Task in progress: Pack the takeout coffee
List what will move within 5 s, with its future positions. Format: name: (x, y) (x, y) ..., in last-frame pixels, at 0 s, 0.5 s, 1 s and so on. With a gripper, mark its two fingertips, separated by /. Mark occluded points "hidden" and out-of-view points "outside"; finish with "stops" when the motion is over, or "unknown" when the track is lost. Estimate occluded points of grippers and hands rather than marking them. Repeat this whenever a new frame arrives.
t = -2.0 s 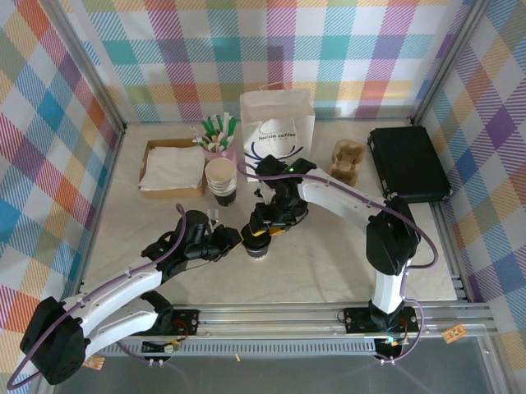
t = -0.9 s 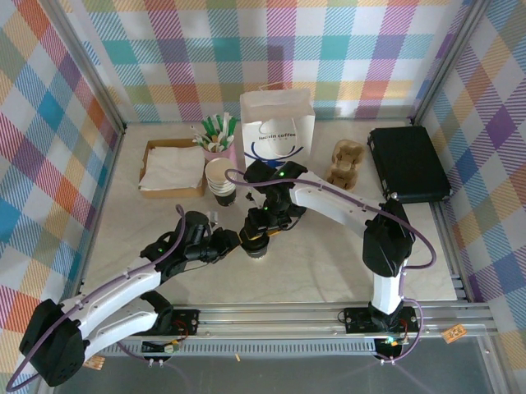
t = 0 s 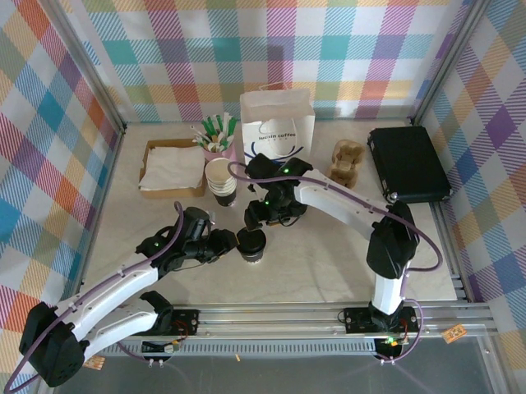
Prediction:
black paper coffee cup: (251, 247) (251, 247) (251, 247) (251, 246) (250, 243) (251, 237) (250, 235) stops
black plastic cup lid: (251, 240) (251, 240) (251, 240) (251, 240) (250, 235) (251, 230) (250, 228) stops
robot's left gripper: (230, 247)/(236, 242) (230, 229)/(240, 225) (235, 228)/(248, 224) (233, 231)/(246, 227) (229, 238)/(242, 233) (225, 238)/(238, 234) (223, 229)/(237, 226) (229, 220)/(242, 216) (232, 221)/(244, 218) (230, 230)/(242, 226) (228, 231)/(239, 226)
robot's right gripper: (253, 228)/(269, 225) (269, 245)/(280, 242) (260, 265)/(269, 261) (257, 257)/(268, 252) (260, 253)/(272, 248) (265, 242)/(278, 238) (266, 227)/(279, 225) (268, 228)/(278, 229) (261, 234)/(270, 235) (261, 228)/(271, 230) (259, 223)/(268, 225)

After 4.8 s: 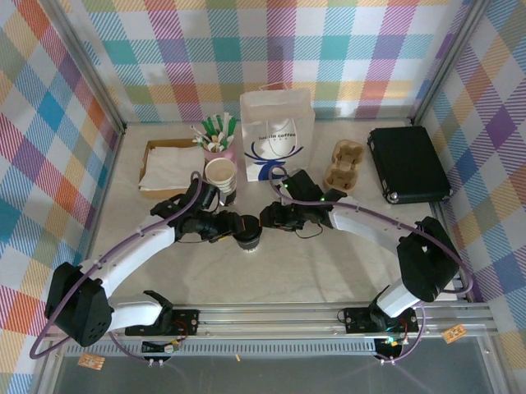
robot's right gripper: (260, 224)/(270, 226) (260, 225)/(268, 227) (260, 229)/(268, 230) (260, 230)/(267, 231) (259, 230)/(267, 231) (262, 228)/(272, 229) (264, 234)/(273, 233) (261, 238)/(270, 238) (258, 234)/(268, 234) stops

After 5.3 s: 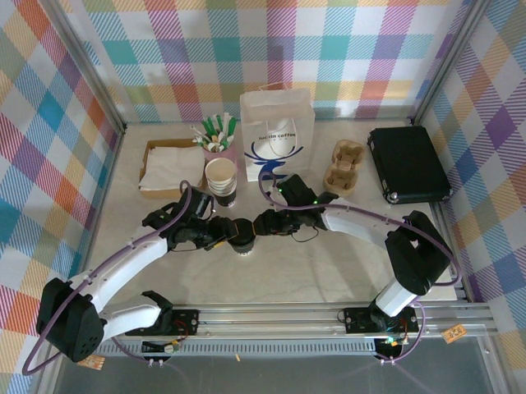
robot's left gripper: (223, 240)/(234, 234) (223, 240)/(233, 234) (223, 231)/(235, 225) (184, 235)/(209, 226) (159, 252)/(191, 240) (156, 257)/(188, 244) stops
robot's right gripper: (255, 233)/(264, 233) (254, 232)/(263, 231) (254, 226)/(264, 225) (233, 226)/(254, 206) (232, 241)/(250, 218) (232, 243)/(248, 220) (233, 246)/(247, 225) (235, 246)/(248, 225) stops

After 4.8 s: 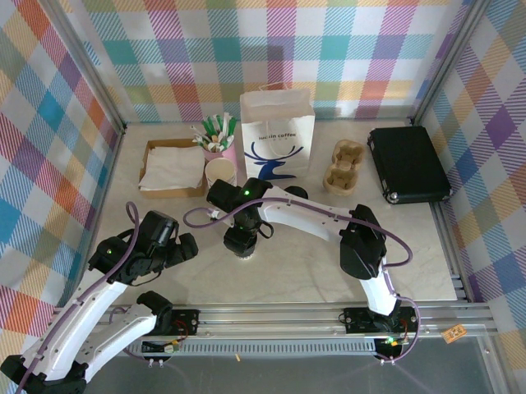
black paper coffee cup: (242, 243) (244, 245) (279, 236) (336, 231) (377, 228) (407, 225) (424, 225) (424, 222) (425, 222) (425, 222) hidden
black plastic cup lid: (242, 236) (243, 237) (278, 229) (337, 224) (379, 220) (410, 218) (427, 218) (428, 216) (429, 216) (429, 216) hidden
robot's left gripper: (157, 259)/(189, 247) (157, 258)/(189, 246) (178, 233)/(208, 225) (209, 199)/(235, 195) (243, 184)/(269, 185) (249, 186)/(274, 189) (244, 189)/(271, 193) (238, 188)/(266, 191) (234, 161)/(264, 163) (226, 151)/(257, 153) (211, 157)/(244, 158)
robot's right gripper: (238, 247)/(249, 228) (240, 247)/(251, 229) (273, 235)/(289, 221) (332, 226)/(354, 220) (385, 213)/(407, 217) (419, 211)/(440, 221) (420, 211)/(441, 221) (420, 205)/(447, 219) (427, 183)/(450, 195) (355, 165)/(373, 170) (343, 163)/(357, 166)

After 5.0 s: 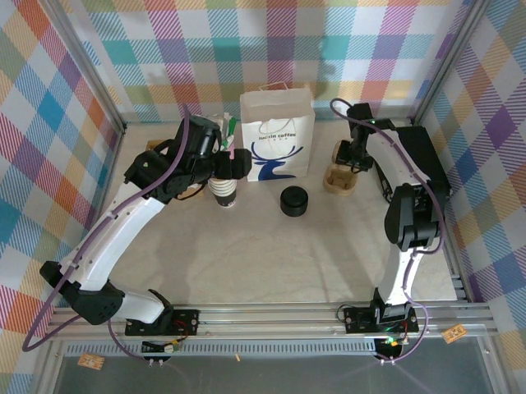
brown pulp cup carrier stack: (344, 167) (344, 167) (344, 167) (345, 168) (345, 169) (345, 166) (345, 168) (344, 168) (341, 182) (339, 186) (339, 186)
robot's left gripper: (211, 157)/(244, 158) (214, 162)/(246, 166) (214, 161)/(246, 167) (214, 161)/(246, 167) (214, 161)/(246, 167) (213, 161)/(246, 167) (224, 163)/(254, 167) (282, 192)/(308, 193) (298, 197)/(320, 192) (307, 199)/(327, 193) (311, 201)/(328, 194)
robot's right gripper: (343, 163)/(357, 167) (339, 159)/(353, 162) (341, 162)/(354, 165) (340, 163)/(352, 166) (342, 164)/(351, 166) (343, 161)/(352, 163) (342, 164)/(351, 167) (345, 161)/(355, 163) (340, 180)/(349, 181) (336, 185)/(343, 185) (338, 183)/(345, 184)

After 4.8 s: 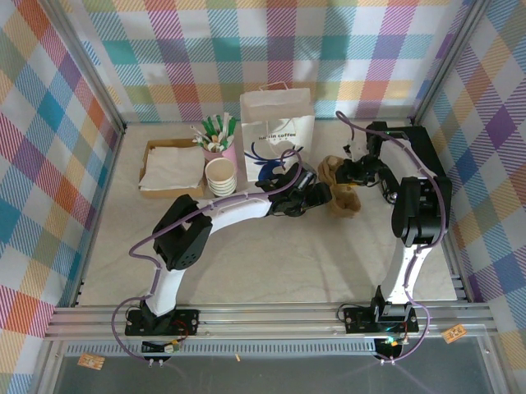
robot's left gripper: (308, 201)/(326, 195) (312, 201)/(329, 193) (312, 202)/(329, 194) (316, 202)/(331, 194) (316, 203)/(331, 194) (314, 201)/(330, 192) (315, 200)/(331, 191) (315, 200)/(331, 192) (319, 200)/(334, 190) stops
robot's right gripper: (338, 183)/(345, 184) (337, 183)/(344, 184) (339, 182)/(345, 184) (340, 182)/(346, 183) (341, 181)/(346, 183) (341, 182)/(347, 183) (349, 183)/(355, 184) stops

